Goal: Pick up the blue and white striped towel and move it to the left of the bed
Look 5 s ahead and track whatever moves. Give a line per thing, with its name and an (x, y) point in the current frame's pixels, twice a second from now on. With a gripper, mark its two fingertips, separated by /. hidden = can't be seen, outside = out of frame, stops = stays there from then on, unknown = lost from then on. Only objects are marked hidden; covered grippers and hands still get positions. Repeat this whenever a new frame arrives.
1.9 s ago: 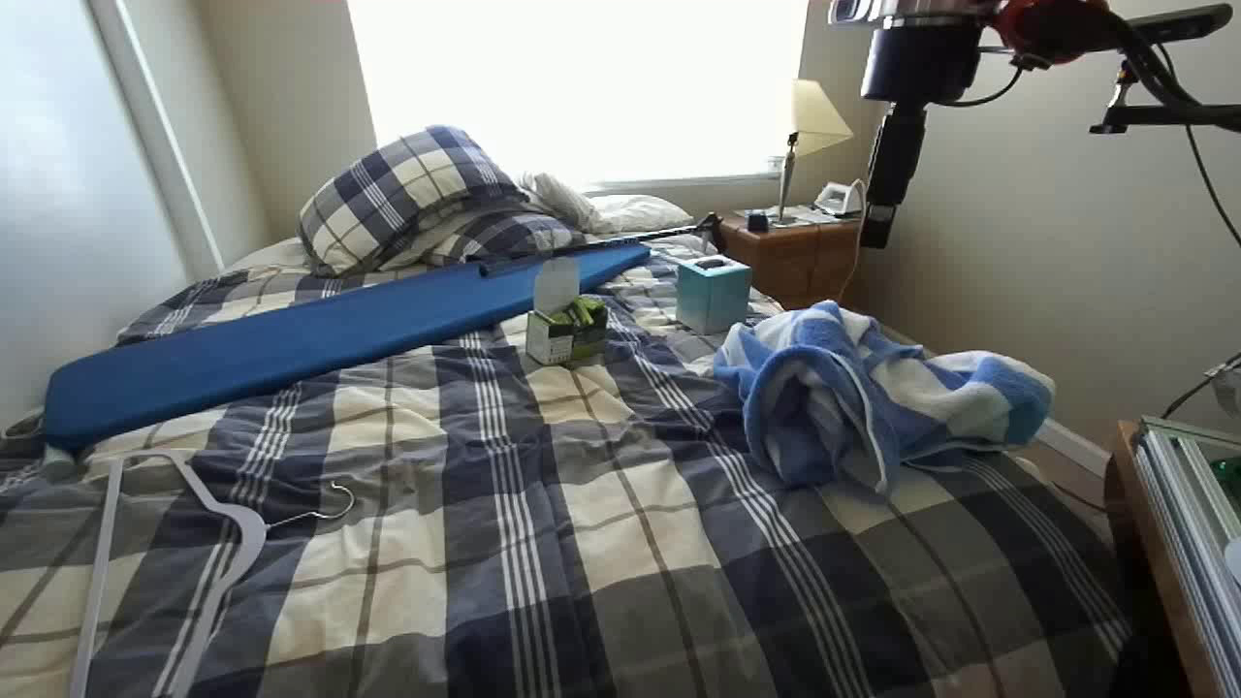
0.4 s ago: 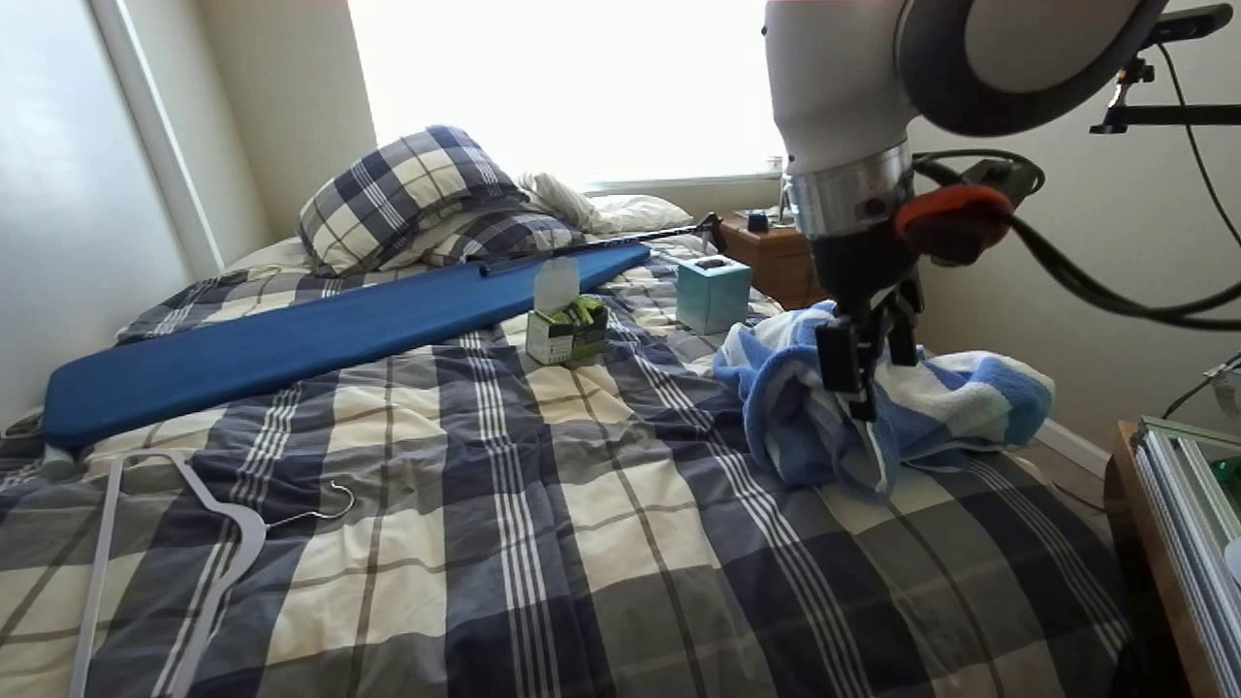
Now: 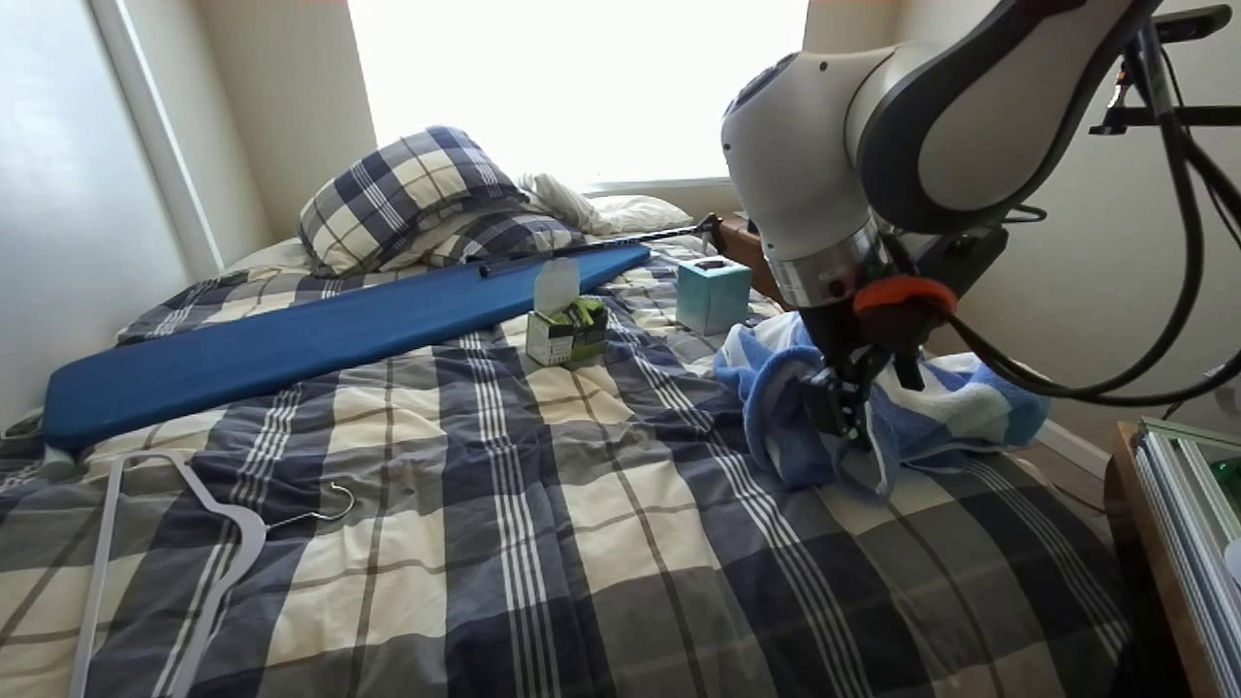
gripper: (909, 390)/(862, 445) (903, 392)/(854, 447) (861, 420)/(809, 465) (876, 459)/(823, 504) (895, 454)/(837, 504) (909, 437)/(850, 490) (899, 443)/(858, 481) (882, 467)/(871, 478) (867, 463)/(865, 465) (789, 307)/(788, 308) (773, 239)/(771, 239)

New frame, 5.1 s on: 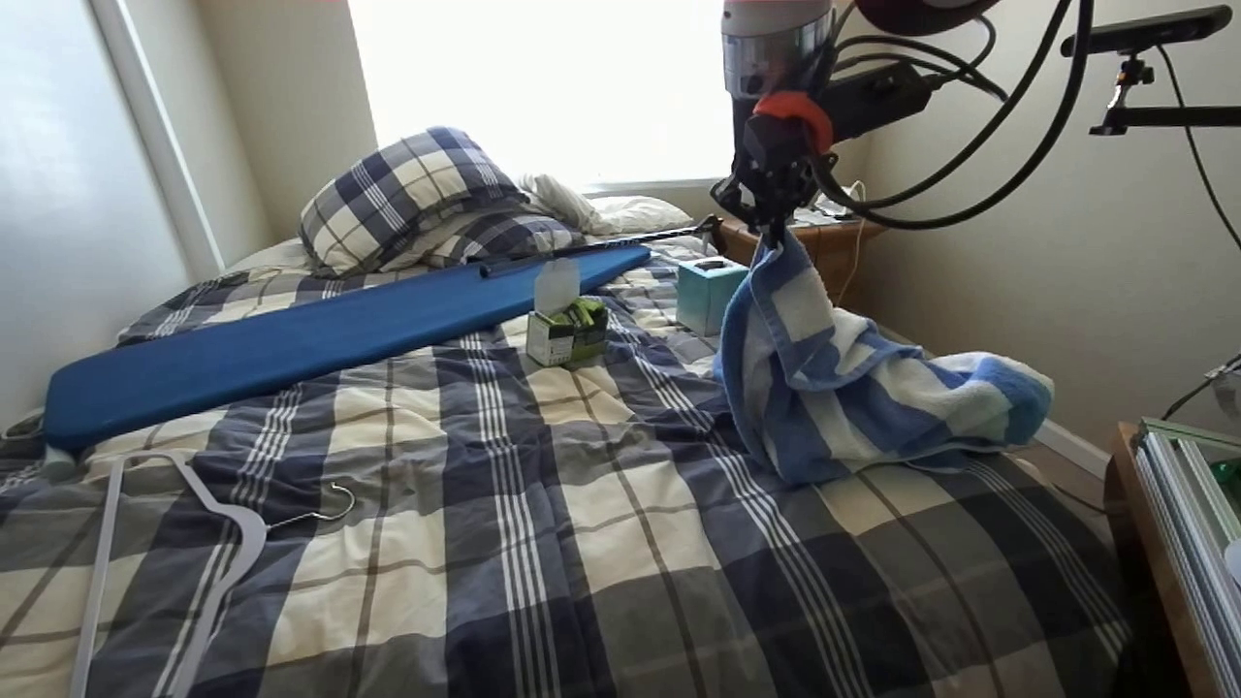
blue and white striped towel: (855, 378) (846, 374) (804, 379) (759, 384) (736, 380) (710, 378) (679, 376) (664, 376) (651, 381) (664, 400) (685, 424)
gripper: (773, 242)/(771, 243) (724, 235)/(722, 235) (541, 177)/(538, 177) (395, 143)/(392, 142) (371, 137)/(369, 136) (349, 136)/(347, 135) (317, 136)/(315, 135) (311, 138)/(310, 131) (276, 165)/(268, 129) (292, 167)/(281, 115) (391, 223)/(350, 183)

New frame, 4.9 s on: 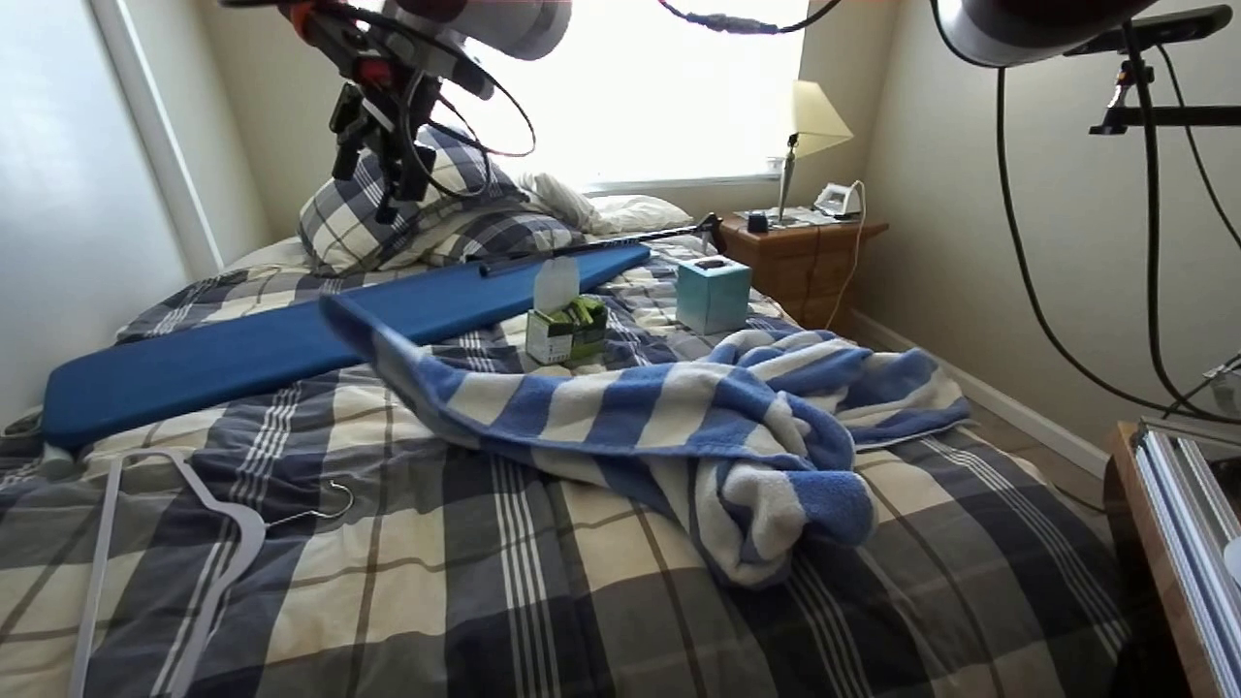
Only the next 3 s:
gripper: (381, 222)/(343, 181) (419, 230)/(369, 199) (458, 216)/(384, 201) (581, 217)/(513, 224) (559, 213)/(491, 220) (555, 178)/(476, 176) (597, 172)/(519, 171)

